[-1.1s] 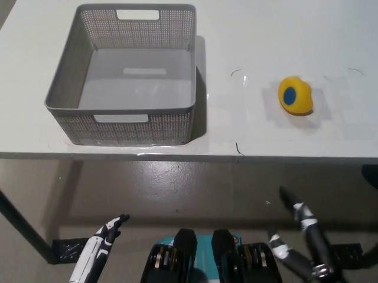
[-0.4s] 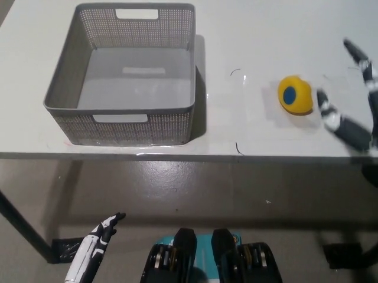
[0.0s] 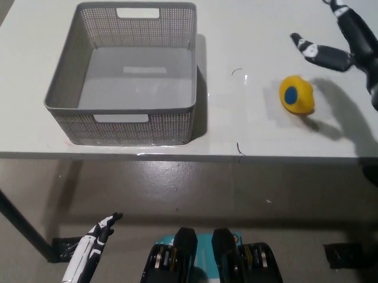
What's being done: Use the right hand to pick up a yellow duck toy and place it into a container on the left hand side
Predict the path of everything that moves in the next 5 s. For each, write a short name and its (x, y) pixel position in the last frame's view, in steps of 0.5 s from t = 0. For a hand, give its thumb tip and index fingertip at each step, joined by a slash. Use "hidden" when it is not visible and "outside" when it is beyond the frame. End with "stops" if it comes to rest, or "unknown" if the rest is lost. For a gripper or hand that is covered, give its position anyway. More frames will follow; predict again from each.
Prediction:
yellow rubber duck: (296, 95) (296, 95) (296, 95) (296, 95) (296, 95) (297, 95) (297, 94) (297, 95) (299, 91) (302, 84) (300, 72)
left robot hand: (113, 231)/(122, 215) (112, 237)/(121, 220) (112, 243)/(121, 227) (112, 246)/(120, 230) (110, 251)/(117, 234) (104, 250)/(111, 233) (103, 248)/(110, 231) (105, 244)/(112, 227) (107, 239)/(114, 223) (108, 234)/(115, 218) (108, 234)/(116, 219)
right robot hand: (292, 35)/(320, 0) (276, 45)/(297, 12) (271, 58)/(291, 32) (269, 73)/(286, 50) (263, 88)/(278, 62) (269, 93)/(284, 66) (281, 95)/(296, 69) (286, 105)/(303, 78) (292, 106)/(307, 77) (300, 102)/(310, 70) (297, 90)/(307, 60)

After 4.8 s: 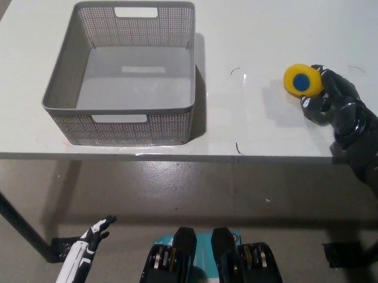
yellow rubber duck: (304, 81) (294, 60) (271, 4) (209, 1) (178, 2) (147, 55) (108, 66) (100, 63) stops
left robot hand: (109, 233)/(116, 218) (108, 236)/(116, 221) (108, 236)/(116, 221) (116, 236)/(124, 222) (123, 233)/(133, 219) (135, 227)/(146, 214) (139, 224)/(152, 212) (140, 226)/(152, 214) (138, 230)/(151, 218) (133, 230)/(145, 218) (129, 231)/(140, 217)
right robot hand: (302, 98)/(310, 68) (291, 78)/(303, 50) (266, 21)/(283, 0) (206, 18)/(223, 0) (174, 19)/(191, 0) (160, 32)/(176, 0) (176, 30)/(199, 0) (241, 6)/(266, 0) (260, 64)/(287, 12) (270, 187)/(294, 126) (272, 251)/(291, 203)

